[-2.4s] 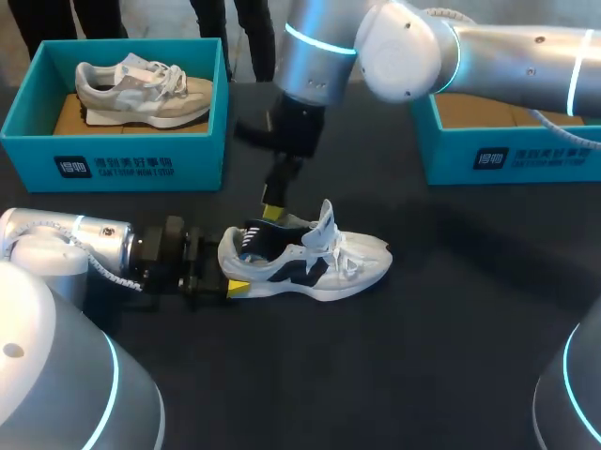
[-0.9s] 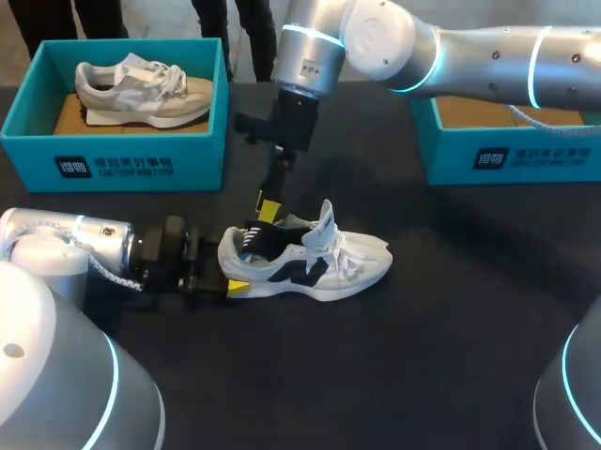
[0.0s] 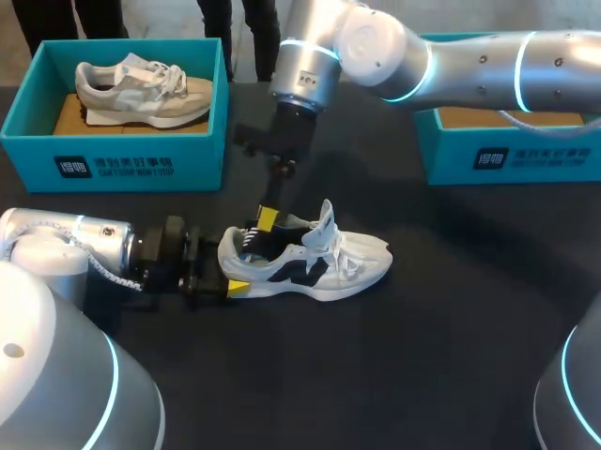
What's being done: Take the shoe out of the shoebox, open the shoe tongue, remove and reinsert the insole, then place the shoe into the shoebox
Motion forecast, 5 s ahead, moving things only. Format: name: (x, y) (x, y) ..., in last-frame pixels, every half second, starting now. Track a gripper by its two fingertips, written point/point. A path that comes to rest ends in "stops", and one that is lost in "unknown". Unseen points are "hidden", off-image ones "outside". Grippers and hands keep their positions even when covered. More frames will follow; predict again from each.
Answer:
black insole: (299, 254) (299, 254) (299, 254) (299, 252) (297, 244) (292, 227) (287, 208) (289, 175) (291, 141) (290, 130) (296, 102)
robot's right gripper: (264, 230)/(262, 228) (256, 235)/(255, 234) (257, 241)/(256, 240) (257, 244)/(257, 244) (269, 232)/(269, 232) (268, 210)/(267, 209) (255, 183)/(255, 183) (261, 149)/(261, 148) (267, 109)/(267, 108) (268, 108)/(268, 107) (265, 82)/(265, 81)

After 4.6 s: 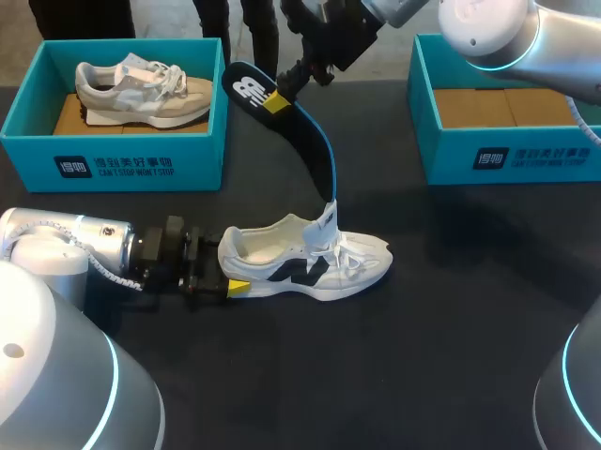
black insole: (289, 127) (298, 96) (306, 59) (309, 46) (316, 51) (316, 53) (360, 69) (366, 79) (370, 79) (376, 88) (376, 99)
robot's right gripper: (268, 108)/(268, 107) (269, 73)/(269, 72) (279, 27)/(279, 26) (279, 1)/(279, 0) (287, 3)/(288, 2) (287, 6)/(287, 6) (330, 13)/(330, 13) (343, 23)/(343, 23) (354, 11)/(354, 12) (356, 18)/(356, 19) (354, 41)/(354, 41)

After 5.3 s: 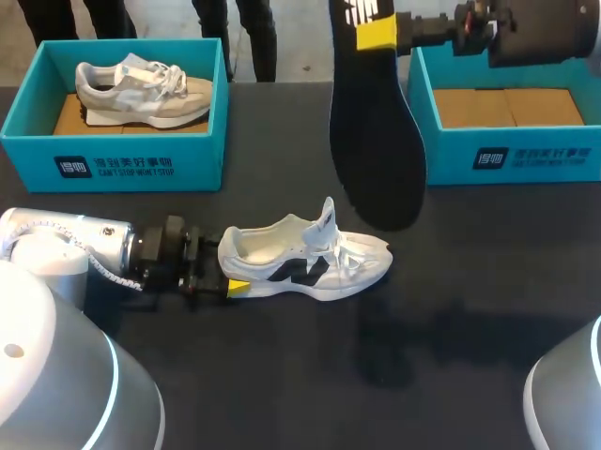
robot's left gripper: (250, 250)/(248, 284) (250, 250)/(248, 284) (250, 250)/(248, 284) (250, 250)/(248, 284) (247, 245)/(244, 283) (230, 240)/(223, 281) (219, 233)/(208, 274) (218, 230)/(209, 270) (221, 223)/(215, 261) (232, 225)/(228, 265) (235, 223)/(229, 263)

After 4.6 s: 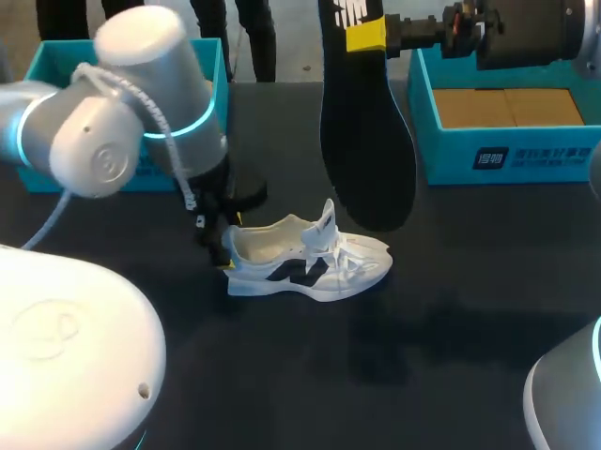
white sneaker with black logo: (304, 259) (304, 259) (304, 259) (304, 259) (304, 259) (304, 259) (304, 259) (304, 259) (290, 258) (272, 253) (266, 246)
robot's left gripper: (233, 226)/(228, 266) (235, 223)/(229, 263) (237, 224)/(231, 264) (238, 223)/(232, 264) (256, 202)/(252, 242) (282, 208)/(280, 244) (289, 223)/(287, 243) (287, 238)/(287, 240) (274, 237)/(273, 238) (267, 224)/(265, 224) (266, 221)/(264, 221)

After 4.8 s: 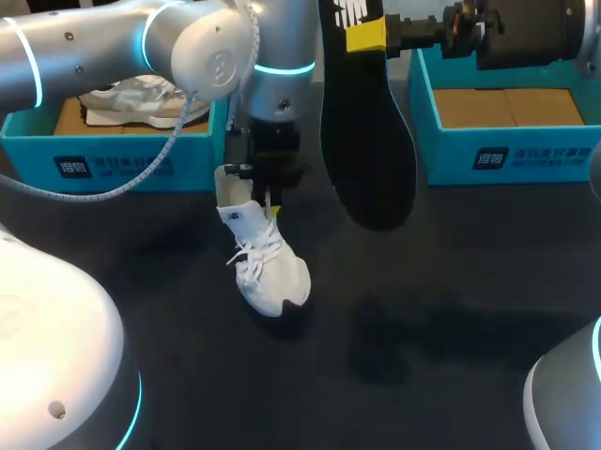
white sneaker with black logo: (263, 245) (270, 247) (277, 250) (290, 251) (292, 251) (294, 254) (297, 261) (299, 268) stops
robot's left gripper: (265, 218)/(263, 218) (263, 223)/(260, 223) (267, 223)/(265, 223) (304, 223)/(302, 223) (310, 225)/(307, 225) (305, 229)/(303, 229) (308, 239)/(306, 239) (325, 244)/(303, 240) (342, 204)/(294, 200) (329, 168)/(278, 169) (315, 167)/(265, 172)

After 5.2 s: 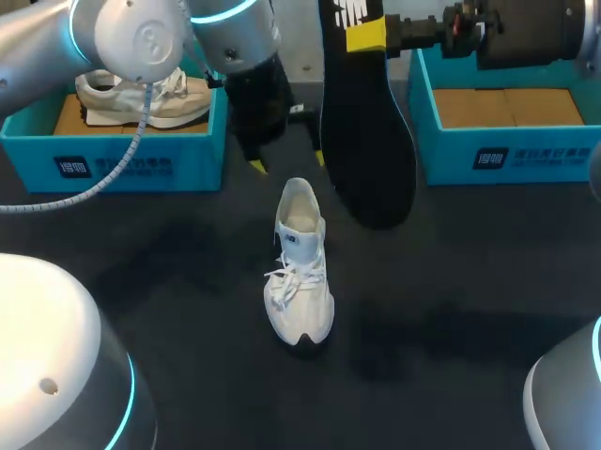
black insole: (365, 105) (378, 81) (386, 50) (400, 35) (404, 35) (375, 45) (345, 60) (325, 83) (323, 91) stops
robot's left gripper: (316, 164)/(267, 171) (320, 127)/(275, 151) (310, 96)/(274, 135) (295, 70)/(274, 117) (275, 54)/(271, 103) (274, 49)/(279, 94) (287, 51)/(293, 93) (305, 43)/(311, 84) (311, 52)/(315, 83) (312, 73)/(314, 89) (317, 80)/(317, 83)
robot's right gripper: (347, 41)/(347, 42) (363, 17)/(363, 18) outside outside outside outside (337, 9)/(337, 11) (316, 29)/(316, 31) (313, 42)/(313, 44) stops

